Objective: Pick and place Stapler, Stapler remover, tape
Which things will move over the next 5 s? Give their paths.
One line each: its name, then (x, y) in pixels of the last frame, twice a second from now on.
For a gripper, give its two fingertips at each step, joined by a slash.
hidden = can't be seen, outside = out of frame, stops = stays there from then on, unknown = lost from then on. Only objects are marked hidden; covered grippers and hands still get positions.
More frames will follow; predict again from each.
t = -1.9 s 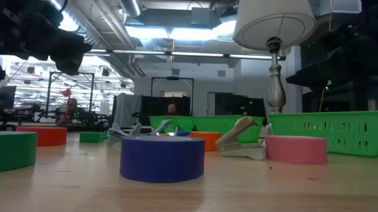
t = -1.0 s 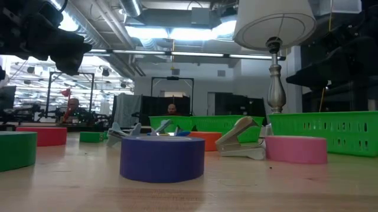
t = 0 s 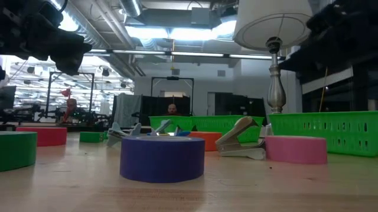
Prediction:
orange tape roll: (204, 141) (204, 141) (204, 141) (204, 141) (204, 141) (204, 141) (206, 141) (201, 125) (201, 98) (203, 81) hidden
robot's right gripper: (288, 60)/(276, 69) (225, 51)/(220, 58) (175, 43)/(174, 55) (193, 73)/(184, 80) (204, 111)/(191, 109) (202, 140)/(190, 133) (198, 139)/(195, 137) (195, 128)/(194, 128) (185, 87)/(184, 88) (207, 96)/(207, 97) (217, 110)/(217, 110)

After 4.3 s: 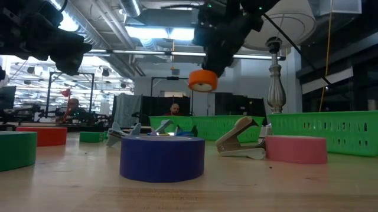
robot's right gripper: (199, 85)/(199, 86) (216, 110)/(216, 110) (217, 110)/(217, 110) (215, 109)/(215, 109) (202, 100)/(202, 102) (199, 96)/(198, 99) (210, 90)/(208, 95) (251, 79)/(242, 87) (305, 100)/(289, 104) (317, 119)/(302, 120) (321, 150)/(306, 148)

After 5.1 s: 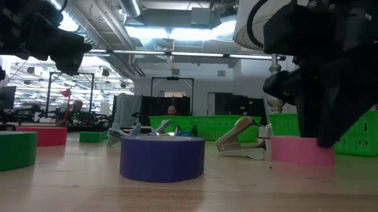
pink tape roll: (302, 151) (301, 150) (303, 142) (267, 102) (232, 88) (223, 91) (229, 99) (228, 114) (227, 114) (223, 101) (232, 107)
robot's right gripper: (321, 149)/(305, 147) (315, 159)/(305, 157) (316, 149)/(308, 149) (277, 98)/(271, 100) (221, 80)/(220, 81) (221, 90)/(221, 91) (227, 98)/(227, 99) (226, 114)/(226, 115) (226, 114)/(226, 115) (221, 99)/(221, 100) (230, 107)/(230, 108)

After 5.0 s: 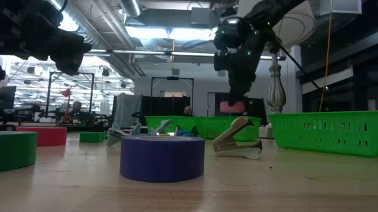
robot's right gripper: (230, 107)/(230, 108) (241, 125)/(241, 126) (239, 125)/(240, 125) (229, 105)/(230, 107) (205, 70)/(207, 75) (208, 48)/(207, 57) (235, 18)/(226, 33) outside outside (179, 32)/(161, 49) (157, 110)/(151, 104)

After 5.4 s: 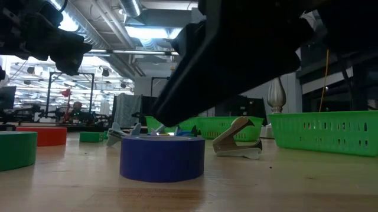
purple tape roll: (162, 159) (170, 158) (180, 153) (182, 131) (184, 109) (185, 90) (180, 85) (182, 83) (194, 87) (205, 92) (213, 103)
robot's right gripper: (163, 124)/(156, 118) (188, 161)/(177, 149) (187, 160)/(184, 156) (196, 159)/(193, 157) (203, 98)/(199, 100) (177, 74)/(176, 77) (168, 70)/(169, 72) (179, 77)/(181, 78) (194, 83)/(195, 84) (200, 88)/(200, 88) (213, 108)/(213, 108)

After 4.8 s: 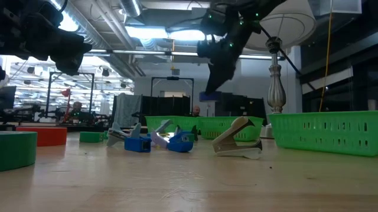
purple tape roll: (210, 97) (218, 114) hidden hidden hidden hidden hidden hidden hidden hidden hidden
robot's right gripper: (207, 95)/(208, 95) (213, 112)/(214, 112) (214, 117)/(215, 118) (211, 116)/(214, 117) (211, 114)/(214, 114) (196, 93)/(199, 96) (187, 84)/(189, 87) (187, 74)/(187, 80) (207, 60)/(204, 70) (263, 104)/(254, 111) (256, 126)/(249, 130)

